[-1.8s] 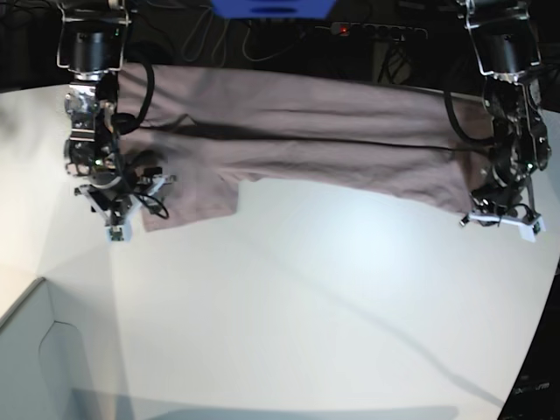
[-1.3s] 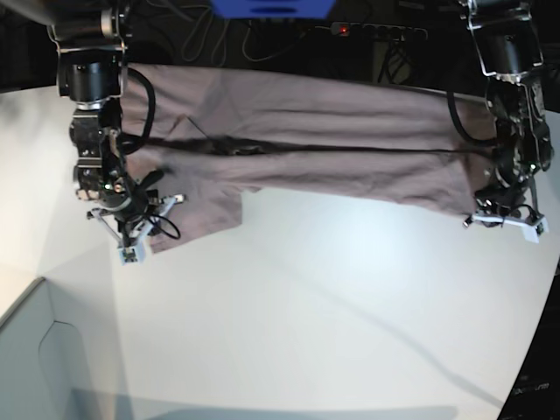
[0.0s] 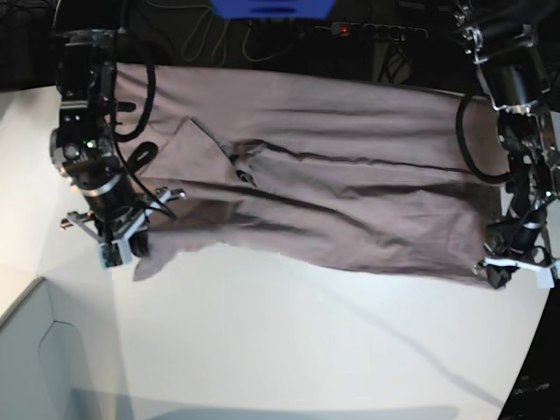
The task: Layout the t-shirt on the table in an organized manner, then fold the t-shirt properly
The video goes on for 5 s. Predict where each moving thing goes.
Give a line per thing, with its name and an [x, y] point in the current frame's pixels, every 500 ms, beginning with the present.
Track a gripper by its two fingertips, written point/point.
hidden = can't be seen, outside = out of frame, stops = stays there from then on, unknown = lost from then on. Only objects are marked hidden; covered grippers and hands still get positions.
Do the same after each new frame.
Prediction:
mauve t-shirt: [309, 171] [313, 165] [304, 145] [297, 139] [295, 137] [293, 136] stops
robot's left gripper: [499, 280]/[498, 281] [489, 277]/[489, 277] [494, 247]/[493, 247] [504, 217]/[503, 217] [501, 197]/[500, 197] [510, 179]/[509, 180] [504, 179]/[504, 179] [504, 163]/[479, 174] [526, 162]/[502, 176] [525, 166]/[502, 180] [526, 167]/[502, 182]
robot's right gripper: [146, 254]/[144, 255] [126, 207]/[124, 207] [132, 155]/[131, 155] [136, 135]/[135, 135] [123, 134]/[122, 135] [125, 134]/[123, 134] [138, 122]/[137, 122] [146, 114]/[128, 115] [118, 147]/[97, 147] [140, 119]/[116, 120] [146, 117]/[123, 116]

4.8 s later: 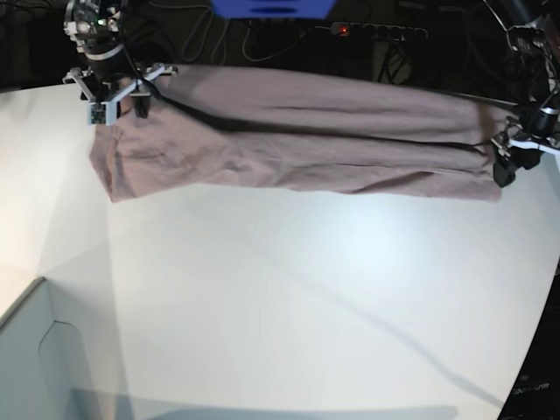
mauve t-shirt: [291, 134] [291, 134] [291, 134] [290, 132] [290, 132] [290, 132] [290, 132] [291, 137] [291, 146] [291, 156] [280, 161]
robot's left gripper: [526, 167]/[502, 182] [526, 167]/[502, 182] [525, 171]/[502, 186] [525, 172]/[502, 187] [526, 172]/[503, 187] [532, 173]/[509, 188] [531, 174]/[508, 188] [517, 152]/[494, 167] [494, 165]/[482, 171] [489, 174]/[487, 175] [459, 197]/[457, 198]
robot's right gripper: [144, 113]/[121, 113] [134, 121]/[133, 121] [147, 121]/[146, 121] [179, 103]/[178, 103] [174, 84]/[173, 84] [172, 72]/[171, 72] [151, 91]/[136, 94] [159, 123]/[135, 127] [172, 132]/[150, 135] [163, 164]/[142, 167] [161, 164]/[139, 168]

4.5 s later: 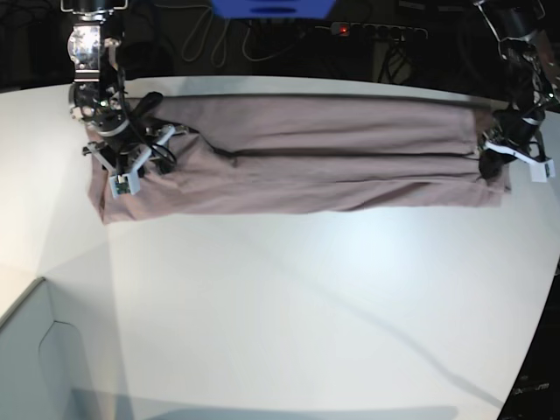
mauve t-shirt: [291, 156] [280, 161] [242, 159] [229, 159] [226, 159] stops
robot's left gripper: [489, 174]/[487, 175] [459, 197]/[457, 198] [332, 180]/[329, 179] [259, 174]/[256, 173] [239, 186]/[236, 184] [253, 219]/[224, 205] [328, 198]/[304, 192] [216, 142]/[204, 125] [320, 191]/[303, 179] [439, 218]/[421, 214] [435, 203]/[418, 200]
robot's right gripper: [163, 164]/[142, 167] [161, 164]/[139, 168] [161, 164]/[139, 168] [161, 164]/[139, 167] [161, 164]/[139, 167] [161, 164]/[139, 168] [160, 165]/[138, 168] [149, 167]/[127, 170] [108, 181]/[77, 178] [109, 165]/[81, 160] [111, 167]/[107, 167]

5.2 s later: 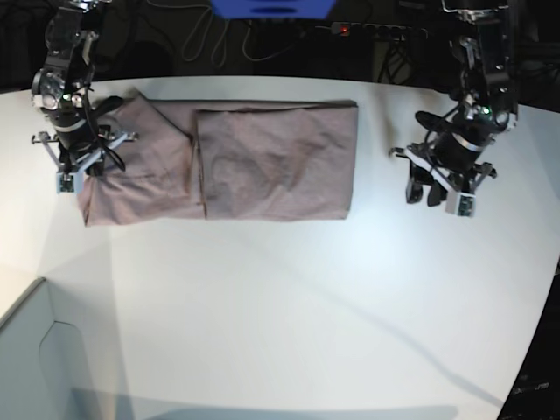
mauve t-shirt: [222, 161] [244, 165] [282, 167] [298, 167] [314, 167] [316, 167] [321, 167] [323, 167] [307, 173] [296, 176] [294, 172]
robot's left gripper: [429, 201]/[411, 198] [391, 184]/[375, 183] [392, 189]/[376, 188] [397, 191]/[380, 190] [447, 175]/[431, 176] [463, 173]/[447, 174] [488, 173]/[473, 175] [491, 175]/[475, 177] [496, 173]/[480, 175] [493, 169]/[477, 170] [478, 170]/[464, 173]
robot's right gripper: [100, 172]/[97, 172] [178, 195]/[174, 196] [299, 189]/[295, 191] [345, 181]/[343, 184] [378, 167]/[375, 170] [376, 173]/[374, 176] [373, 181]/[355, 203] [302, 191]/[284, 203] [265, 198]/[250, 206] [253, 208]/[236, 216] [265, 142]/[250, 151]

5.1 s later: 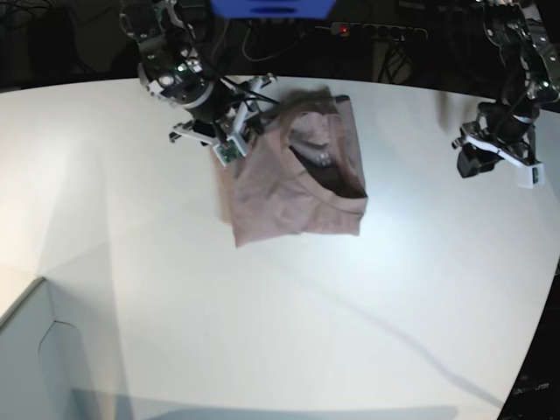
mauve t-shirt: [293, 171] [292, 171] [290, 171] [290, 171] [290, 170] [290, 168] [290, 166] [293, 165] [293, 165] [277, 187] [237, 185]
robot's left gripper: [478, 169]/[464, 173] [485, 172]/[466, 176] [534, 168]/[509, 178] [534, 169]/[509, 179] [534, 169]/[509, 179] [534, 169]/[509, 179] [512, 163]/[487, 174] [403, 166]/[361, 173] [361, 154]/[337, 158] [339, 199]/[336, 199] [250, 231]/[248, 228]
robot's right gripper: [259, 132]/[244, 141] [272, 141]/[254, 152] [338, 109]/[311, 132] [345, 108]/[328, 123] [341, 109]/[340, 110] [356, 92]/[356, 93] [375, 103]/[356, 125] [299, 159]/[272, 180] [292, 161]/[264, 181] [190, 181]/[160, 191] [119, 152]/[91, 156]

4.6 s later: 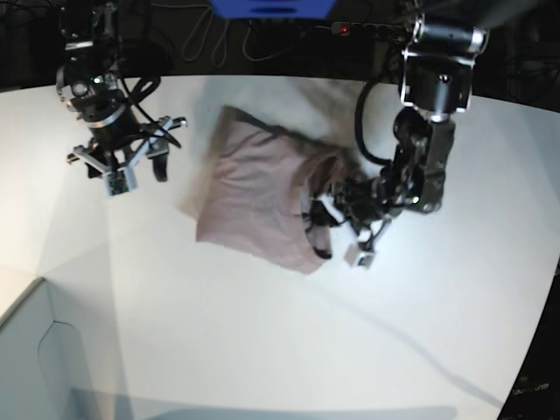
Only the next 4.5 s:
mauve t-shirt: [270, 191] [229, 183] [196, 178] stops
robot's left gripper: [324, 213]/[320, 212] [231, 232]/[230, 228] [206, 232]/[205, 227] [178, 290]/[167, 245] [356, 354]/[321, 325] [510, 212]/[472, 207] [514, 181]/[476, 177] [509, 151]/[472, 146] [480, 59]/[480, 59] [411, 17]/[411, 17]
robot's right gripper: [164, 178]/[135, 186] [114, 145]/[85, 149] [98, 134]/[70, 133] [101, 143]/[74, 143] [128, 143]/[126, 143] [143, 149]/[142, 149] [155, 138]/[153, 138] [135, 134]/[134, 134] [153, 47]/[152, 47] outside

